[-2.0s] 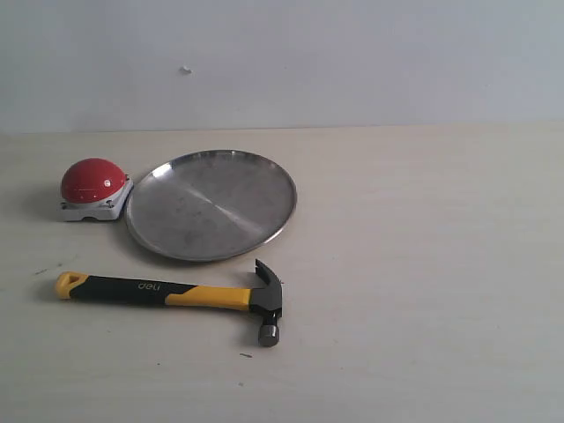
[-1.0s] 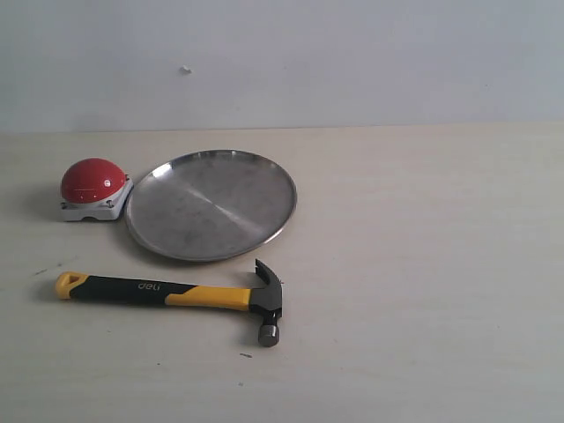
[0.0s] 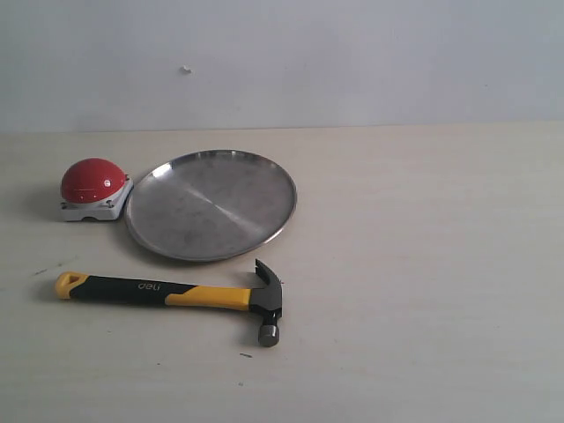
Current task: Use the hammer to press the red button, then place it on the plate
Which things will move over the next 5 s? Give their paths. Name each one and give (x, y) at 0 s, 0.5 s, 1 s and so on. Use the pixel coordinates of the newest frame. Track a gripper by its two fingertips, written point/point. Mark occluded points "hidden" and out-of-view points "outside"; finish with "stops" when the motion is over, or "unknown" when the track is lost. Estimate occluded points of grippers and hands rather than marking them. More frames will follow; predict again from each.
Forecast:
robot's left gripper: outside outside outside outside (4, 159)/(5, 159) (117, 223)/(118, 227) (211, 271)/(202, 315) (226, 291)/(217, 332) (243, 291)/(238, 330) (229, 287)/(228, 318) (235, 294)/(232, 328)

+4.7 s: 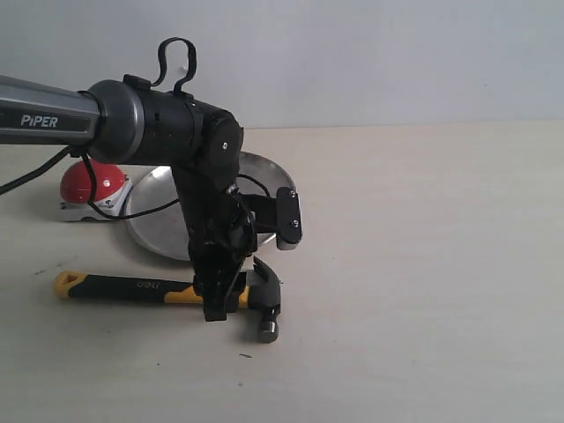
yellow and black claw hammer: (177, 293) (176, 296) (175, 291) (211, 212) (221, 159) (220, 129) (226, 109) (232, 104) (230, 113) (239, 127) (242, 118)
robot's left gripper: (231, 286)/(229, 319) (234, 299)/(231, 332) (233, 300)/(230, 322) (253, 186)/(255, 211) (239, 103)/(250, 124) (222, 65)/(224, 84) (217, 36)/(221, 50) (221, 42)/(226, 51) (221, 49)/(226, 58) (227, 63)/(232, 73) (253, 69)/(257, 81)
robot's right gripper: outside outside outside outside outside outside outside (512, 98)/(512, 98) (331, 125)/(331, 125) (319, 181)/(326, 148) (300, 183)/(307, 146)

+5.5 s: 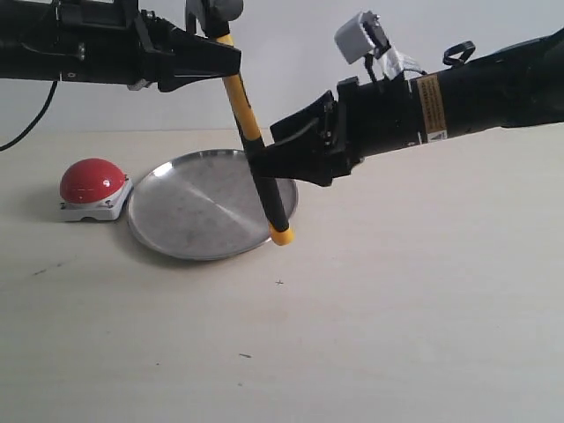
yellow and black claw hammer: (244, 107) (231, 108) (240, 109) (249, 110) (251, 128) (285, 117) (351, 59) (368, 51) (385, 43) (385, 45) (377, 48)
robot's left gripper: (234, 55)/(246, 60) (215, 57)/(231, 58) (231, 55)/(244, 55) (231, 52)/(244, 52) (229, 39)/(261, 32) outside outside/(250, 4) (254, 46)/(268, 75) (306, 70)/(317, 110) (265, 60)/(277, 92) (281, 16)/(294, 47)
robot's right gripper: (243, 167)/(267, 137) (215, 171)/(262, 139) (222, 169)/(271, 142) (229, 164)/(250, 153) (228, 157)/(246, 152) (250, 137)/(268, 135) (356, 16)/(371, 19) (354, 29)/(369, 29) (357, 23)/(373, 23) (348, 34)/(364, 32) (338, 49)/(353, 45)

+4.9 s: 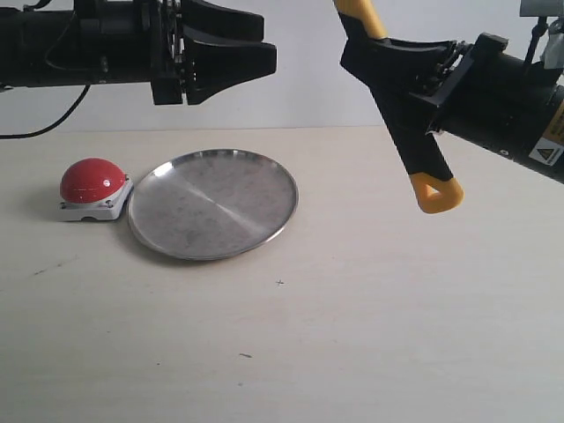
yellow and black claw hammer: (377, 51) (376, 40) (382, 30) (389, 21) (395, 14) (390, 21) (388, 25) (385, 24) (370, 25) (319, 51) (274, 67)
robot's left gripper: (270, 28)/(283, 59) outside/(334, 22) (323, 5)/(337, 16) (324, 1)/(338, 11) outside/(338, 12) outside outside outside outside (345, 30)/(353, 39) (306, 76)/(314, 85)
robot's right gripper: (339, 48)/(354, 44) (337, 49)/(352, 45) (337, 16)/(353, 8) (352, 0)/outside (355, 6)/(372, 3) (342, 20)/(356, 18) (339, 21)/(354, 19) (336, 21)/(350, 17) (328, 22)/outside (348, 15)/outside outside

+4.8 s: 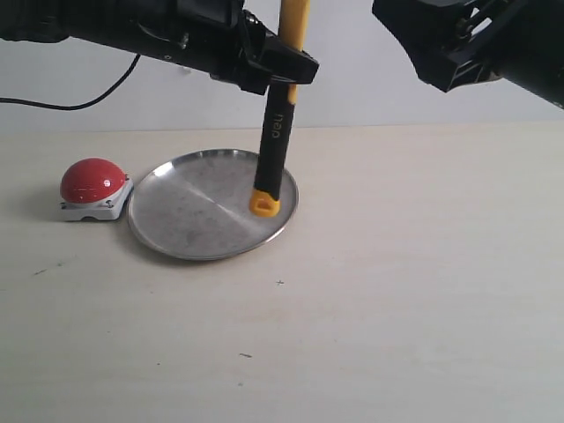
yellow and black claw hammer: (285, 69) (250, 64) (139, 96) (71, 134) (30, 174) (26, 179) (7, 120) (30, 167) (45, 156) (115, 162) (193, 153)
robot's left gripper: (312, 67)/(321, 76) (292, 51)/(302, 59) (173, 52)/(186, 58) (78, 113)/(96, 119) (30, 162)/(48, 163) (46, 176)/(63, 177) (9, 98)/(28, 99) (54, 185)/(70, 186) (50, 138)/(67, 139) (147, 140)/(162, 144) (219, 127)/(232, 128)

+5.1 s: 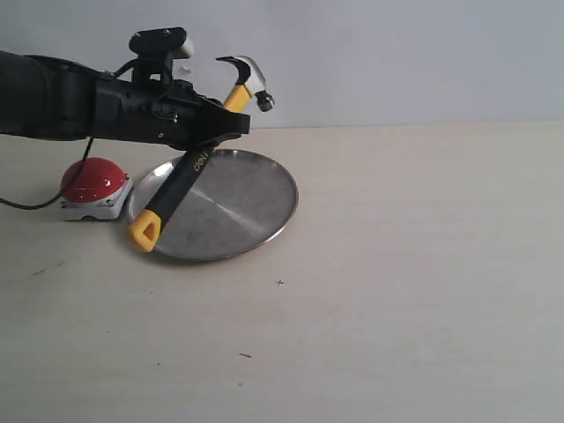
yellow and black claw hammer: (208, 150) (212, 169) (213, 177) (211, 197) (211, 199) (208, 208) (206, 206) (206, 206) (216, 217) stops
robot's left gripper: (235, 129)/(248, 130) (235, 152)/(248, 153) (232, 160)/(244, 159) (233, 181)/(244, 179) (233, 182)/(244, 180) (229, 191)/(238, 186) (228, 190)/(237, 186) (228, 190)/(237, 187) (222, 190)/(246, 179) (229, 123)/(229, 123) (89, 104)/(89, 104)

